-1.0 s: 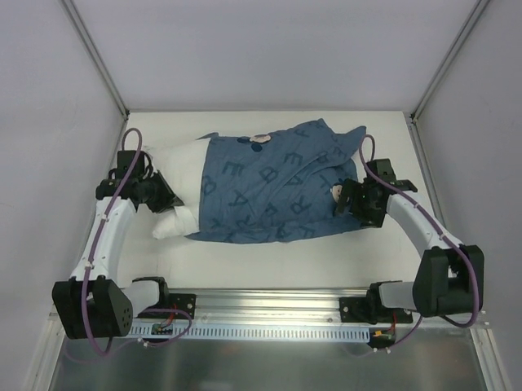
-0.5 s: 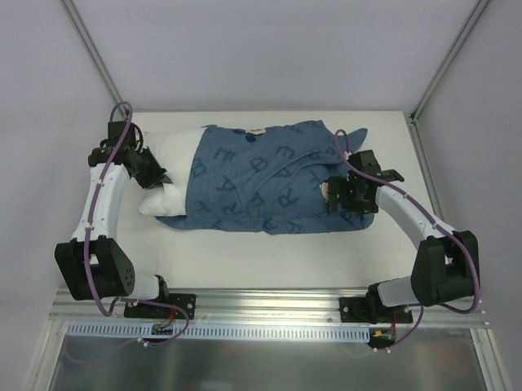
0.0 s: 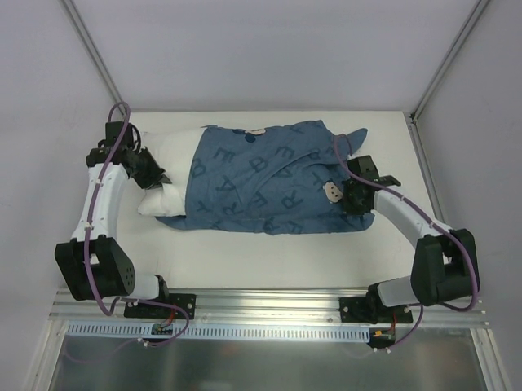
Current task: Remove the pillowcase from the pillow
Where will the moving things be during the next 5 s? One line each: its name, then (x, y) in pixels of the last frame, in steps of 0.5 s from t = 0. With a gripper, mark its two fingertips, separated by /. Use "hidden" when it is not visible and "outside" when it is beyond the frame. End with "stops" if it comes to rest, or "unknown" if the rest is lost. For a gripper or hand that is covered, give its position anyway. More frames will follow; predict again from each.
white pillow: (233, 175) (219, 187) (214, 201) (216, 210) (218, 212) (219, 214) (219, 216) (215, 214) (209, 209) (203, 203) (202, 204)
blue patterned pillowcase: (272, 179) (285, 192) (287, 206) (289, 215) (291, 217) (287, 218) (287, 219) (290, 216) (293, 212) (295, 207) (296, 207)
robot's left gripper: (167, 182)/(168, 181) (144, 173)/(145, 172) (137, 189)/(138, 187) (138, 180)/(164, 161) (177, 186)/(191, 181) (182, 184)/(183, 184) (182, 188)/(183, 188) (158, 183)/(159, 182) (143, 166)/(144, 165) (140, 176)/(168, 161) (160, 161)/(189, 156)
robot's right gripper: (347, 213)/(347, 213) (416, 183)/(416, 183) (403, 230)/(403, 231) (368, 179)/(394, 196) (343, 178)/(370, 189) (333, 167)/(355, 182) (326, 176)/(327, 176) (395, 145)/(395, 145) (441, 157)/(441, 157) (405, 171)/(421, 195) (378, 171)/(401, 190)

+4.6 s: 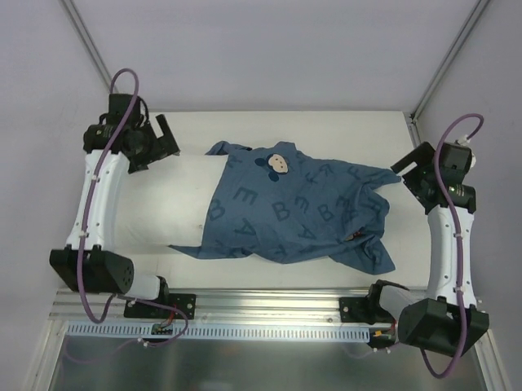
white pillow: (202, 203) (202, 205) (201, 206) (204, 214) (204, 214) (204, 211) (200, 171) (180, 171) (190, 169) (189, 166) (187, 159)
blue patterned pillowcase: (295, 206) (297, 207) (298, 207) (301, 214) (304, 211) (309, 207) (340, 180) (352, 215) (346, 215) (348, 212) (349, 201)
robot's left gripper: (148, 167)/(177, 154) (165, 170)/(189, 167) (175, 167)/(176, 167) (181, 182)/(182, 181) (181, 181)/(181, 180) (175, 178)/(176, 177) (152, 146)/(152, 146) (157, 146)/(158, 145) (158, 148)/(186, 136) (189, 190)/(217, 188) (201, 185)/(201, 185)
robot's right gripper: (396, 167)/(415, 190) (376, 174)/(399, 193) (362, 177)/(387, 193) (320, 166)/(339, 183) (304, 179)/(304, 179) (366, 148)/(366, 148) (430, 144)/(430, 144) (422, 159)/(422, 159) (359, 181)/(387, 193) (335, 225)/(362, 233) (360, 190)/(360, 190)

